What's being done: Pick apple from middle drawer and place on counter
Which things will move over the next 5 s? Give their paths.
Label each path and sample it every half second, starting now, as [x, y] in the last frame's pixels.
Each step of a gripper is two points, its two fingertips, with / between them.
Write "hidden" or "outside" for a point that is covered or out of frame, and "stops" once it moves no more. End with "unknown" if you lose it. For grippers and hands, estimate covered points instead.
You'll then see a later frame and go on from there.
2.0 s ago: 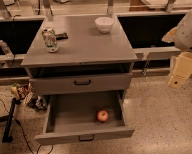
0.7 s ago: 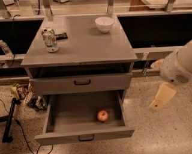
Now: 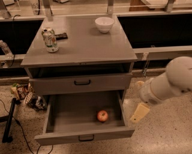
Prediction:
robot gripper with yellow fingers: [132, 122]/[135, 84] [129, 119]/[134, 82] [122, 122]/[130, 86] [116, 124]/[123, 91] [114, 125]/[119, 95] [112, 126]/[118, 97] [110, 127]/[116, 99] [108, 126]/[115, 99] [106, 125]/[114, 100] [104, 125]/[112, 100] [102, 126]/[110, 101]

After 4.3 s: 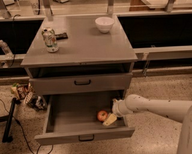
robot gripper with yellow fingers: [104, 125]/[113, 100] [103, 126]/[111, 101] [101, 126]/[109, 102] [100, 127]/[108, 103] [100, 127]/[107, 103] [100, 126]/[108, 101] [102, 120]/[110, 96] [103, 116]/[111, 92] [103, 120]/[110, 96] [101, 126]/[109, 101] [100, 126]/[108, 102]

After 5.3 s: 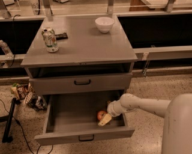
red apple: [103, 116] [102, 116] [102, 116] [103, 115] [105, 113] [108, 111] [110, 109] [111, 108] [113, 101] [115, 90] [117, 83]
robot gripper with yellow fingers: [99, 125]/[107, 102] [99, 124]/[106, 105] [98, 123]/[104, 107] [99, 122]/[104, 108] [101, 120]/[105, 106] [103, 118]/[107, 105] [105, 116]/[109, 103] [106, 114]/[109, 102] [108, 108]/[111, 95] [111, 99]/[112, 84] [113, 92]/[114, 77]

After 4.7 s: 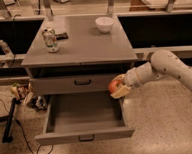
red apple: [116, 87] [117, 81] [118, 74] [120, 67] [126, 58] [127, 48] [123, 41] [120, 41] [116, 42] [112, 45] [110, 46]
robot gripper with yellow fingers: [112, 96]/[113, 81] [113, 89]/[114, 74] [115, 83]/[115, 68] [117, 76]/[117, 61] [123, 67]/[121, 53] [123, 57]/[123, 42] [119, 50]/[120, 35] [116, 49]/[117, 35] [112, 49]/[113, 35] [108, 52]/[110, 38] [111, 52]/[114, 36]

